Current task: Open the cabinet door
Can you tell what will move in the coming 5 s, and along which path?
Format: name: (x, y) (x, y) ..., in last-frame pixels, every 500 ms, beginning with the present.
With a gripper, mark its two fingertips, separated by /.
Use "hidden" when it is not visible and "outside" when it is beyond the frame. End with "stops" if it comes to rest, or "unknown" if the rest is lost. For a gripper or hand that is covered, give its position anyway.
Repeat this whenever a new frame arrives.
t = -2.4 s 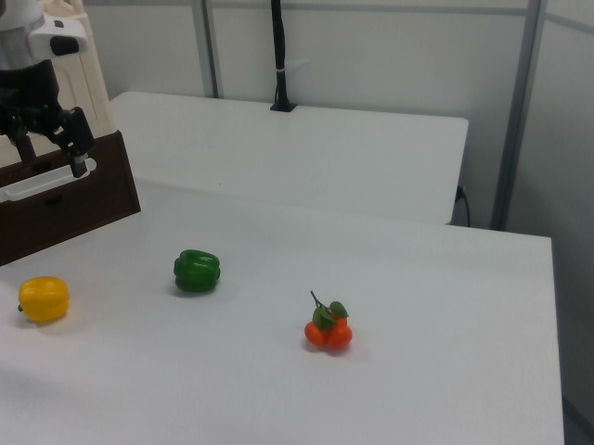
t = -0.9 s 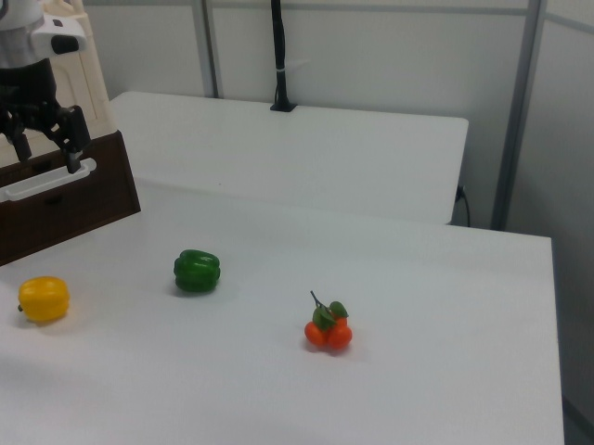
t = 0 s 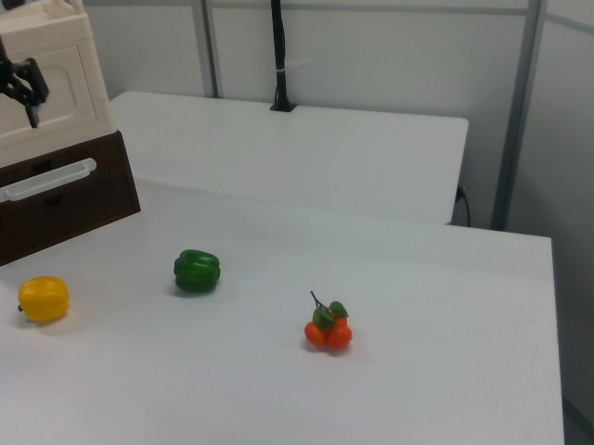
gripper: (34, 125)/outside outside outside outside outside (7, 92)/outside (6, 92)/outside outside outside stops

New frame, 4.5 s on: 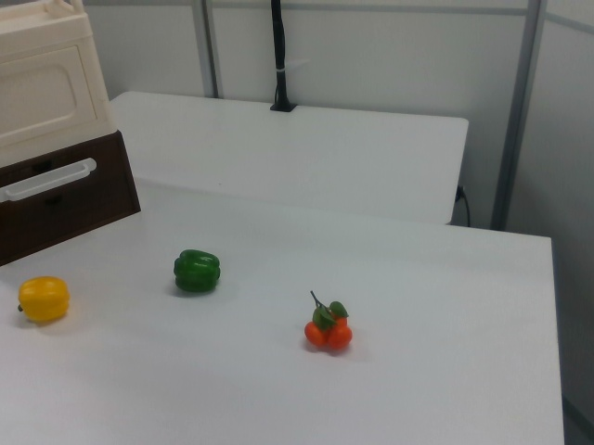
cream cabinet door: (35, 98) (35, 98) (35, 98) (36, 100) (36, 102) (45, 105) (56, 109) (69, 109) (82, 110) (89, 110) (93, 110)
gripper: outside outside outside outside outside outside (29, 118)/(27, 118) (86, 104)/(86, 104) (116, 109)/(116, 109) (77, 124)/(76, 124) (64, 120)/(63, 120)

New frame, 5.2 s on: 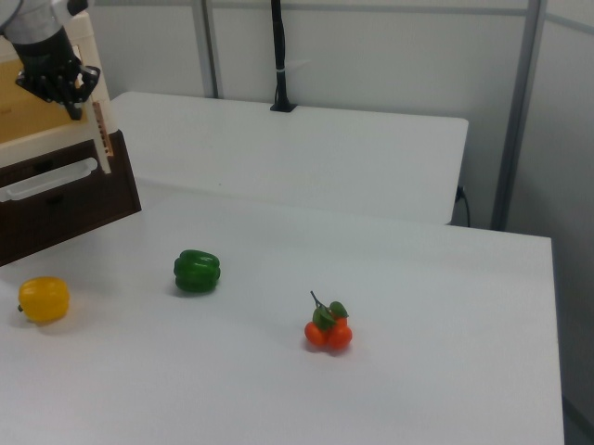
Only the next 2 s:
cream cabinet door: (95, 109) (111, 105) (128, 101) stops
gripper: (79, 117)/(78, 117) (113, 121)/(113, 121) (112, 141)/(103, 140) (103, 165)/(55, 151) (99, 182)/(50, 167)

